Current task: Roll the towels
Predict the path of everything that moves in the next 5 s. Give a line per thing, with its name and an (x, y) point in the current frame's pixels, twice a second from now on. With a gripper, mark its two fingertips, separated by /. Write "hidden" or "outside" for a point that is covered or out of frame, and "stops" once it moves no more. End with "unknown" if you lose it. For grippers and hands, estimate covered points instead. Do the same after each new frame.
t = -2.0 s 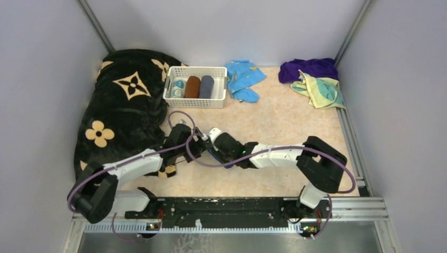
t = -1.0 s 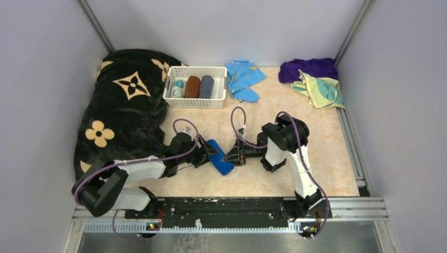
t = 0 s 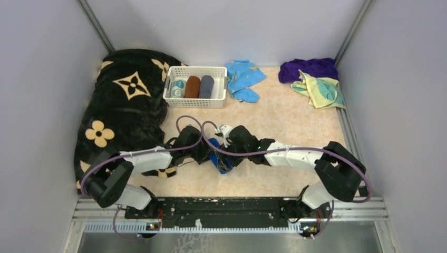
rolled dark blue towel: (219, 156) (219, 156) (219, 152) (216, 132) (212, 88) (214, 83) (217, 87) stops
robot's left gripper: (211, 156)/(218, 150) (212, 158)/(221, 149) (216, 157)/(222, 151) (211, 130)/(215, 128) (207, 81)/(211, 79) (214, 86)/(217, 85) (217, 91)/(222, 91) (213, 92)/(222, 91) (211, 93)/(223, 92) (201, 95)/(215, 92) (179, 118)/(195, 117)
robot's right gripper: (218, 167)/(227, 159) (220, 165)/(224, 162) (219, 164)/(223, 162) (226, 155)/(238, 148) (237, 153)/(251, 146) (239, 154)/(254, 146) (240, 153)/(254, 146) (240, 154)/(254, 146) (242, 144)/(258, 136) (272, 103)/(291, 104) (303, 92)/(319, 96)

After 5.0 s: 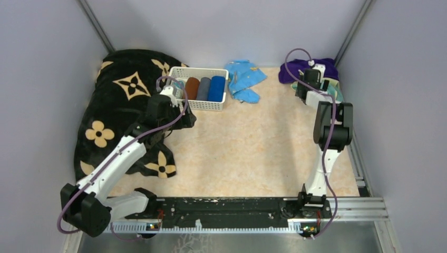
green and yellow towel: (320, 92) (306, 106) (274, 128) (239, 148) (239, 148) (237, 147) (235, 147) (234, 146) (233, 144) (234, 145) (236, 147)
robot's left gripper: (178, 119)/(195, 118) (185, 121)/(199, 121) (199, 137)/(212, 137) (200, 158)/(212, 157) (207, 160)/(218, 156) (213, 159)/(223, 156) (210, 161)/(218, 158) (206, 165)/(210, 162) (199, 163)/(203, 159) (197, 163)/(201, 159) (205, 155)/(210, 152)
robot's right gripper: (304, 93)/(320, 97) (308, 104)/(308, 104) (254, 132)/(255, 132) (221, 140)/(225, 140) (221, 147)/(227, 145) (218, 150)/(225, 148) (219, 149)/(227, 146) (212, 165)/(220, 158) (207, 166)/(215, 157) (213, 163)/(215, 161) (220, 147)/(221, 146)

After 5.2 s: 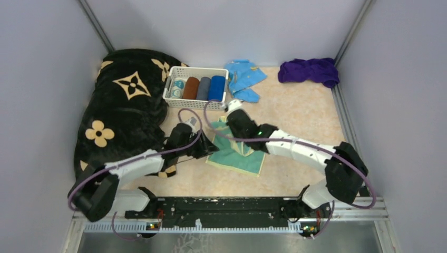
robot's left gripper: (213, 152)/(218, 149) (213, 153)/(219, 151) (194, 134)/(205, 133) (212, 155)/(224, 157) (205, 167)/(217, 170) (204, 167)/(217, 170) (200, 155)/(215, 156) (204, 160)/(218, 161) (205, 160)/(218, 161) (206, 159)/(219, 161) (189, 145)/(204, 143)
robot's right gripper: (238, 130)/(238, 130) (294, 114)/(295, 114) (294, 126)/(301, 127) (270, 125)/(278, 127) (265, 135)/(275, 140) (279, 144)/(290, 154) (267, 144)/(275, 152) (265, 140)/(269, 144) (274, 126)/(274, 126) (293, 119)/(295, 123) (287, 108)/(296, 112)

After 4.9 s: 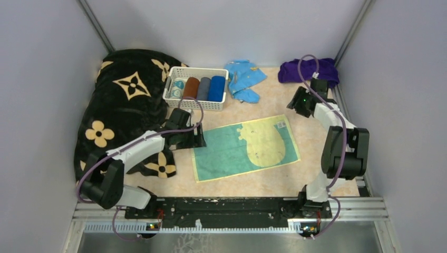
green and yellow towel: (245, 148) (245, 148) (245, 148) (245, 147) (245, 147) (245, 147) (245, 147) (241, 139) (239, 136) (237, 136) (237, 142)
robot's left gripper: (191, 147)/(206, 145) (181, 138)/(196, 137) (181, 138)/(195, 137) (184, 133)/(195, 133) (187, 134)/(193, 134) (190, 133)/(196, 134) (191, 134)/(192, 134) (189, 128)/(189, 128) (183, 111)/(183, 111) (180, 120)/(180, 120) (182, 138)/(182, 138)
robot's right gripper: (288, 107)/(296, 112) (279, 111)/(288, 111) (279, 116)/(284, 116) (284, 116)/(284, 116) (284, 116)/(284, 116) (284, 116)/(284, 116) (283, 116)/(284, 116) (280, 111)/(281, 111) (285, 105)/(286, 105) (288, 111)/(288, 111) (289, 127)/(289, 126)

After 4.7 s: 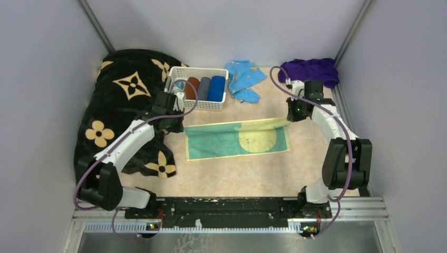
green and yellow towel: (237, 139) (237, 144) (237, 145) (238, 145) (238, 145) (238, 145) (238, 145) (238, 144) (238, 144) (238, 144) (247, 141)
robot's left gripper: (181, 128)/(181, 128) (183, 145)/(183, 145) (183, 147)/(183, 147) (184, 160)/(184, 160) (179, 159)/(188, 155) (187, 151)/(195, 147) (188, 146)/(196, 142) (184, 139)/(194, 135) (180, 146)/(191, 143) (180, 146)/(191, 143) (187, 148)/(197, 144)
robot's right gripper: (289, 118)/(289, 118) (289, 129)/(289, 129) (290, 131)/(291, 131) (288, 138)/(289, 138) (287, 129)/(296, 129) (275, 133)/(282, 135) (281, 139)/(288, 142) (288, 131)/(295, 133) (286, 139)/(292, 140) (287, 139)/(288, 139) (299, 126)/(299, 126)

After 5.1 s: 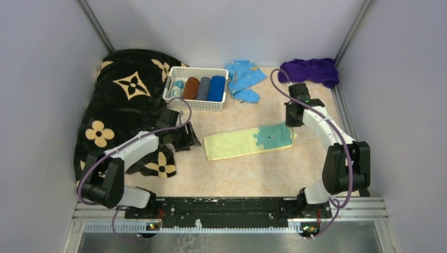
green and yellow towel: (249, 140) (238, 143) (232, 145) (232, 145) (231, 145) (230, 145) (230, 145) (229, 146) (227, 146) (225, 147) (218, 148)
robot's left gripper: (191, 148)/(200, 144) (203, 149)/(207, 147) (206, 149)/(207, 149) (208, 150)/(209, 150) (206, 150)/(207, 150) (205, 150)/(206, 149) (189, 152)/(198, 149) (216, 142)/(222, 140) (206, 154)/(211, 151) (203, 154)/(208, 151) (196, 142)/(205, 139)
robot's right gripper: (290, 126)/(291, 126) (241, 135)/(242, 135) (218, 142)/(218, 142) (215, 144)/(215, 144) (213, 142)/(214, 142) (209, 144)/(211, 144) (219, 137)/(228, 136) (241, 138)/(248, 140) (244, 143)/(250, 145) (237, 130)/(242, 133) (236, 156)/(243, 156)

